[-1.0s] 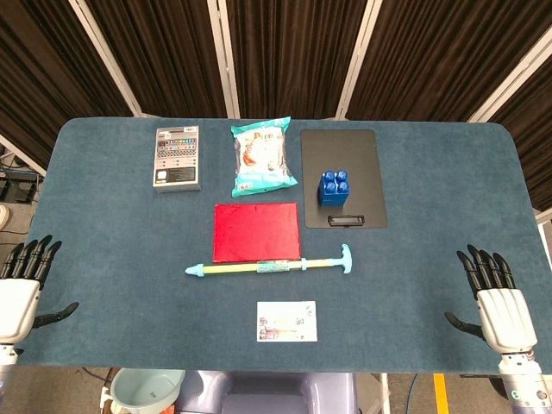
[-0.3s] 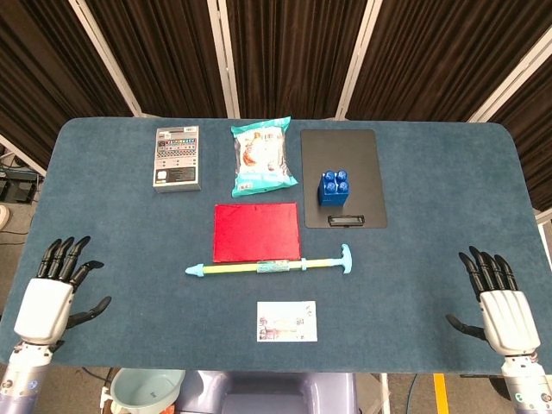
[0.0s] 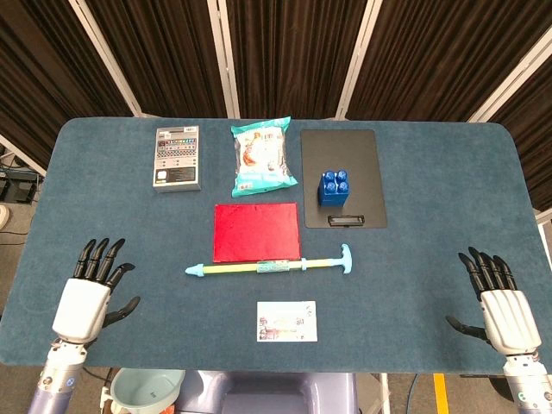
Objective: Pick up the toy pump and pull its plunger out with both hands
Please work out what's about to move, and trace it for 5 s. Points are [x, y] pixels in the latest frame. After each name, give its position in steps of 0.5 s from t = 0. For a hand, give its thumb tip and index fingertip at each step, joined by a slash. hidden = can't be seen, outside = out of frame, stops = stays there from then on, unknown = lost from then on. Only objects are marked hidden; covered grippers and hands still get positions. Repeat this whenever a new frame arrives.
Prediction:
blue and yellow toy pump: [270, 266] [270, 266] [270, 266] [270, 266] [270, 266] [272, 266] [269, 259] [272, 258] [289, 285] [288, 308] [296, 317]
left robot hand: [139, 298]/[135, 267] [177, 288]/[175, 260] [203, 281]/[204, 252] [215, 279]/[217, 253] [218, 277]/[221, 252] [219, 278]/[224, 256] [218, 277]/[219, 257] [223, 280]/[222, 260] [240, 306]/[235, 289] [228, 327]/[224, 309] [229, 332]/[227, 315]
right robot hand: [447, 317]/[459, 254] [449, 314]/[463, 250] [452, 310]/[467, 248] [451, 310]/[466, 248] [452, 310]/[466, 248] [451, 310]/[465, 248] [439, 315]/[448, 253] [400, 310]/[403, 259] [380, 312]/[379, 267] [376, 318]/[373, 273] [371, 317]/[367, 292]

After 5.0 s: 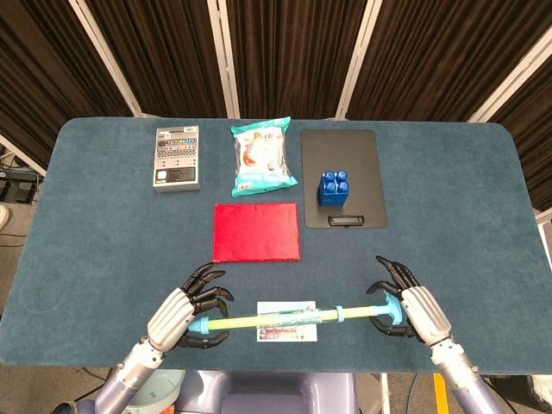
blue and yellow toy pump: [296, 317] [301, 319] [300, 313] [296, 300] [293, 291] [294, 285] [293, 283] [292, 283] [293, 279] [278, 268] [284, 253]
left robot hand: [229, 332]/[227, 315] [234, 333]/[233, 317] [223, 332]/[221, 315] [203, 325]/[201, 308] [185, 326]/[184, 308] [179, 326]/[178, 309] [173, 327]/[171, 310] [169, 330]/[167, 312] [170, 328]/[169, 310] [181, 314]/[183, 292] [177, 301]/[181, 267]
right robot hand: [371, 317]/[367, 292] [379, 317]/[384, 303] [392, 308]/[395, 295] [405, 292]/[411, 280] [416, 275]/[424, 263] [427, 264]/[435, 252] [429, 257]/[438, 245] [430, 253]/[439, 240] [435, 248]/[444, 230] [426, 254]/[431, 222] [418, 268]/[427, 218]

